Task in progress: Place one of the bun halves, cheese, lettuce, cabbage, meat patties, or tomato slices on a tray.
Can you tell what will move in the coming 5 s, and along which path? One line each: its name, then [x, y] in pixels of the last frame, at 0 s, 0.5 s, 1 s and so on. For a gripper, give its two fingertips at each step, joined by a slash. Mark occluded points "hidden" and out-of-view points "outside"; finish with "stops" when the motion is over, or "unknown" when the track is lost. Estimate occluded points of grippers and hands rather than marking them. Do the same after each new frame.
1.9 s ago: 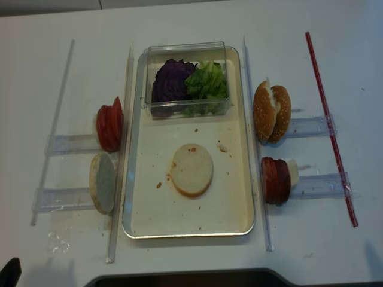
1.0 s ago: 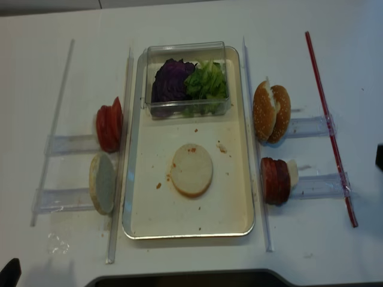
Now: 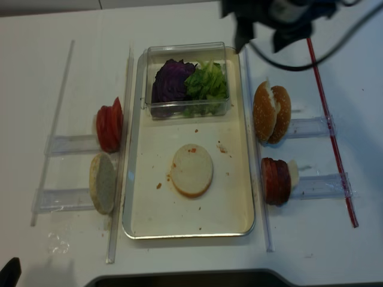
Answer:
green lettuce leaf: [206, 81] [206, 81] [206, 81] [206, 84] [206, 87] [206, 86] [208, 77] [202, 62] [197, 59] [197, 95] [197, 130]
right gripper: [238, 51]/[276, 51] [218, 65]/[252, 63] [197, 78]/[228, 75] [194, 88]/[220, 86] [196, 98]/[217, 96] [204, 97]/[210, 97] [205, 78]/[210, 78] [197, 62]/[202, 62] [191, 58]/[196, 58] [191, 92]/[195, 91] [190, 125]/[195, 125]

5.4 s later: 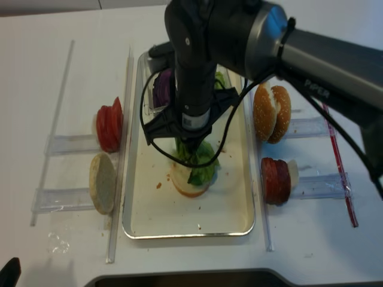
green lettuce leaf: [197, 158] [195, 162] [194, 166] stops
right gripper: [189, 152]/[194, 152] [180, 161]/[197, 156] [170, 170]/[200, 160] [167, 161]/[205, 146] [197, 127]/[238, 113] [266, 92]/[311, 87] [321, 115]/[369, 110] [363, 168]/[382, 171] [373, 197]/[382, 202] outside [375, 237]/[382, 244]

